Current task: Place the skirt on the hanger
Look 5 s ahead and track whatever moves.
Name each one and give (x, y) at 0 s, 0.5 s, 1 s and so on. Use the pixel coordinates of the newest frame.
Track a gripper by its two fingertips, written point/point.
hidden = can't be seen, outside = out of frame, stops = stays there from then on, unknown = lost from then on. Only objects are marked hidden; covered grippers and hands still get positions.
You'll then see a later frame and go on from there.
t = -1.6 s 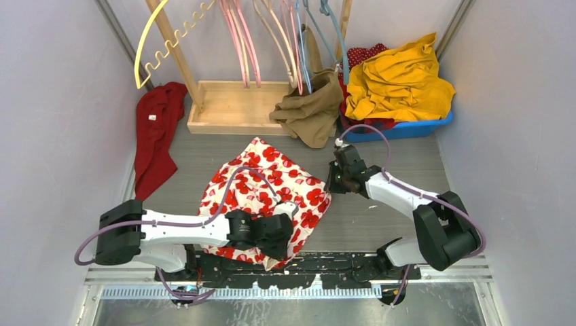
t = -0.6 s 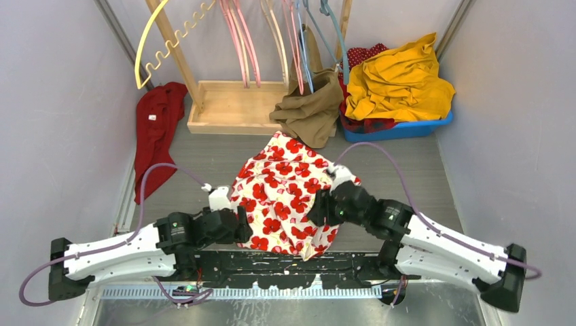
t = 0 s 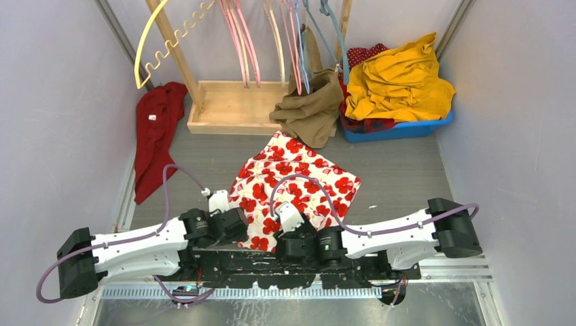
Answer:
white skirt with red flowers: (293, 196) (293, 196) (293, 196) (294, 196) (293, 196) (286, 197) (280, 202) stops
robot's left gripper: (217, 237)/(243, 232) (229, 234)/(240, 232) (231, 231)/(235, 230) (231, 227)/(233, 226) (225, 199)/(227, 198) (212, 182)/(214, 181) (199, 191)/(206, 188) (208, 197)/(214, 195) (218, 200)/(223, 198) (229, 209)/(234, 208) (235, 214)/(236, 213)
robot's right gripper: (288, 242)/(302, 231) (290, 243)/(303, 232) (294, 245)/(305, 236) (301, 241)/(301, 241) (308, 229)/(308, 229) (298, 234)/(298, 234) (283, 261)/(290, 253) (282, 270)/(284, 267) (281, 258)/(288, 251) (319, 204)/(330, 205) (323, 205)/(333, 207)

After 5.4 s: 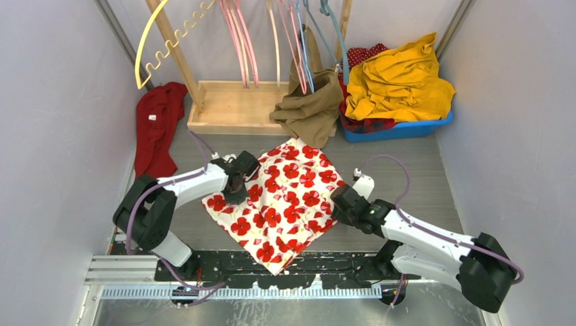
robot's left gripper: (236, 202)/(237, 202) (238, 177)/(239, 177) (231, 186)/(236, 185) (228, 186)/(233, 185) (216, 188)/(241, 181) (214, 190)/(240, 184) stops
robot's right gripper: (334, 212)/(344, 215) (335, 203)/(347, 206) (321, 207)/(331, 207) (324, 195)/(335, 196) (319, 106)/(330, 104) (300, 64)/(309, 63) (312, 46)/(321, 46) (312, 47)/(320, 47) (307, 49)/(315, 49) (301, 53)/(310, 53) (299, 47)/(307, 47)

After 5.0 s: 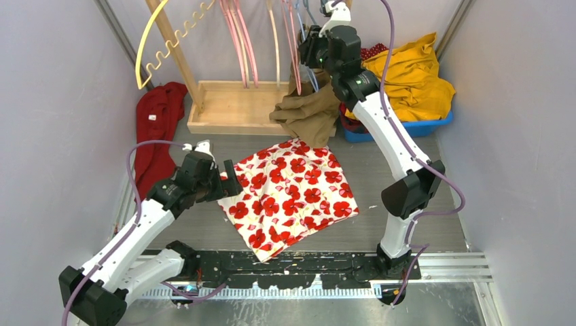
light blue wire hanger: (308, 42) (311, 41) (316, 43) (318, 74) (314, 125) (309, 175) (273, 209) (247, 218) (235, 224) (231, 219) (231, 212)
robot's left gripper: (216, 194)/(241, 188) (216, 194)/(242, 188) (217, 194)/(242, 188) (217, 194)/(242, 188) (216, 192)/(241, 187) (212, 192)/(237, 187) (208, 194)/(234, 188) (200, 196)/(226, 190) stops
robot's right gripper: (299, 47)/(307, 47) (305, 44)/(306, 44) (305, 45)/(306, 44) (320, 69)/(321, 68) (330, 120)/(331, 120) (314, 187)/(315, 187) (281, 225)/(282, 224) (250, 233)/(251, 232) (237, 238)/(238, 238) (232, 226)/(232, 226) (234, 220)/(235, 220)

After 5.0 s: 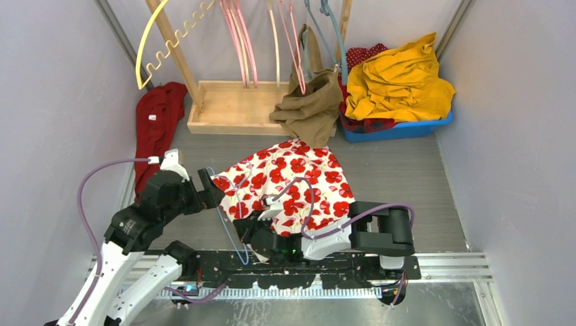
light blue wire hanger: (231, 212) (238, 211) (249, 212) (253, 211) (255, 205) (260, 202) (266, 198) (276, 191) (290, 185) (295, 185) (304, 183)
robot's left gripper: (197, 198)/(223, 192) (197, 198)/(223, 192) (197, 198)/(223, 192) (197, 197)/(224, 191) (198, 197)/(224, 191) (204, 198)/(229, 192) (217, 203)/(240, 195) (228, 200)/(249, 192) (237, 206)/(250, 200) (235, 205)/(245, 200) (228, 208)/(237, 204)
robot's right gripper: (235, 220)/(236, 220) (245, 220)/(246, 220) (257, 228)/(258, 228) (263, 226)/(264, 225) (269, 218)/(270, 218) (276, 214)/(277, 213) (283, 210)/(284, 210) (289, 205)/(290, 205) (300, 199)/(301, 199) (303, 203)/(304, 203) (313, 200)/(314, 200)

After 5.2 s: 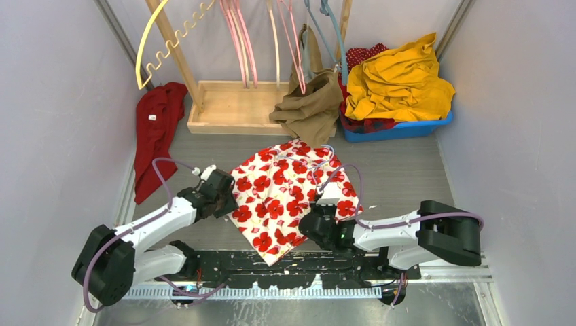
white skirt with red flowers: (289, 198) (290, 198) (290, 198) (292, 201) (292, 207) (294, 210) (310, 195) (332, 176) (333, 160) (333, 146) (329, 144)
light blue wire hanger: (310, 183) (310, 180) (300, 181) (294, 180) (293, 173) (295, 165) (311, 148) (342, 132) (351, 114) (357, 98) (331, 94)
robot's left gripper: (228, 210)/(236, 206) (228, 204)/(236, 200) (228, 204)/(236, 200) (220, 201)/(243, 192) (217, 199)/(240, 190) (213, 197)/(237, 189) stops
robot's right gripper: (316, 198)/(317, 198) (318, 195)/(319, 195) (311, 198)/(312, 198) (309, 196)/(310, 195) (307, 196)/(308, 195) (310, 186)/(312, 185) (329, 168)/(330, 167) (355, 152)/(356, 152) (370, 141)/(372, 140) (363, 119)/(365, 118) (338, 105)/(339, 105)

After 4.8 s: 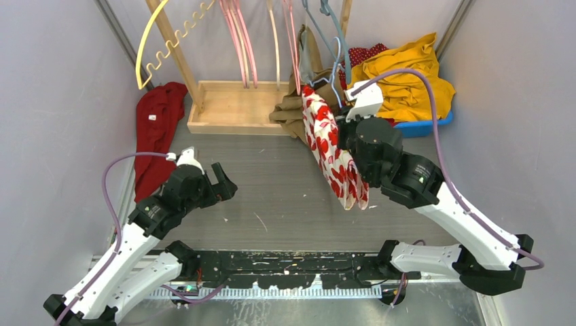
white skirt with red flowers: (334, 149) (322, 136) (312, 121) (303, 105) (295, 91) (303, 97) (305, 90) (302, 82) (293, 85) (292, 84) (298, 85)
light blue wire hanger: (337, 101) (325, 84) (315, 69) (309, 56) (304, 45) (317, 53) (319, 44) (316, 35) (302, 37) (298, 40) (300, 43)
robot's right gripper: (340, 115)/(342, 115) (340, 90)/(342, 89) (320, 81)/(321, 81) (312, 63)/(313, 62) (302, 47)/(304, 47) (316, 71)/(317, 70) (322, 49)/(323, 49) (319, 40)/(320, 40) (298, 44)/(299, 44) (275, 47)/(276, 47) (283, 48)/(284, 48)

